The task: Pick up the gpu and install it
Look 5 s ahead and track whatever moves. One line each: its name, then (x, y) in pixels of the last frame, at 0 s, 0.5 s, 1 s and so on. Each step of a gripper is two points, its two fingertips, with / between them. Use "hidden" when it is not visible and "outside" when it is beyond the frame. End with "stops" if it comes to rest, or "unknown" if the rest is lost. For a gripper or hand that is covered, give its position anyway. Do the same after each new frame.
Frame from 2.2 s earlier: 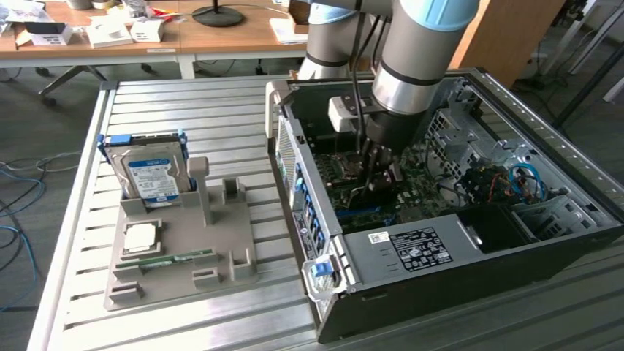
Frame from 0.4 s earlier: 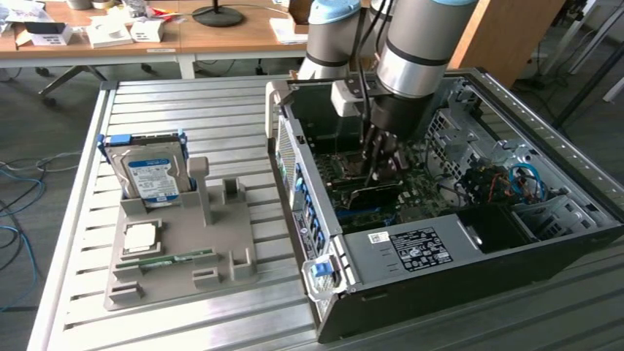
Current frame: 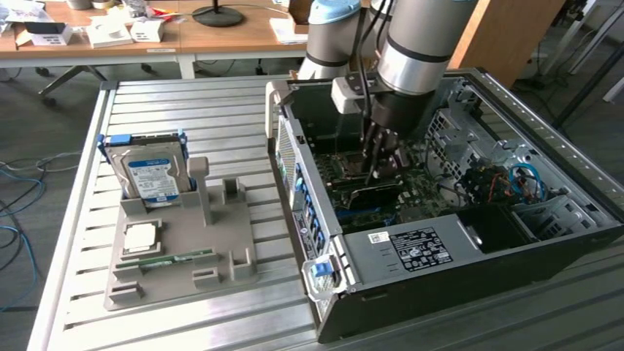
gripper: (367, 170)/(373, 181) (369, 166)/(374, 177) (370, 162)/(376, 173) (371, 159)/(377, 171) (372, 156)/(378, 167) (373, 152)/(379, 163) (374, 149)/(380, 160) stops

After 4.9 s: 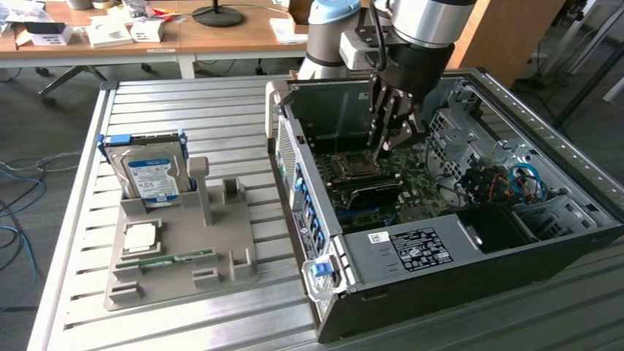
gripper: (376, 145)/(382, 156) (377, 147)/(380, 153) (379, 150)/(379, 150) (379, 150)/(379, 150) (378, 151)/(378, 151) (378, 153)/(378, 153) (377, 155)/(377, 155) (376, 157)/(376, 157) (376, 159)/(376, 159) stops

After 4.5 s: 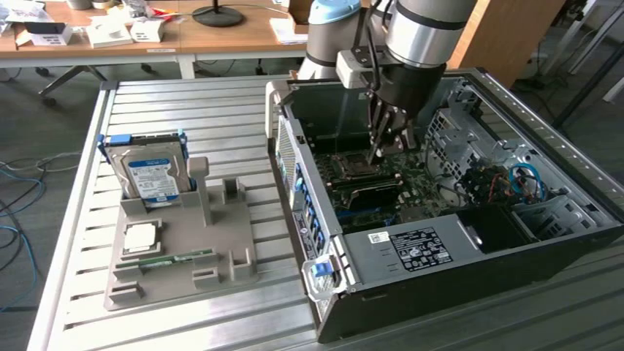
gripper: (375, 161)/(375, 161) (374, 164)/(374, 164) (373, 167)/(373, 167) (372, 170)/(372, 170) (371, 172)/(371, 172) (371, 172)/(371, 173) (370, 175)/(370, 175) stops

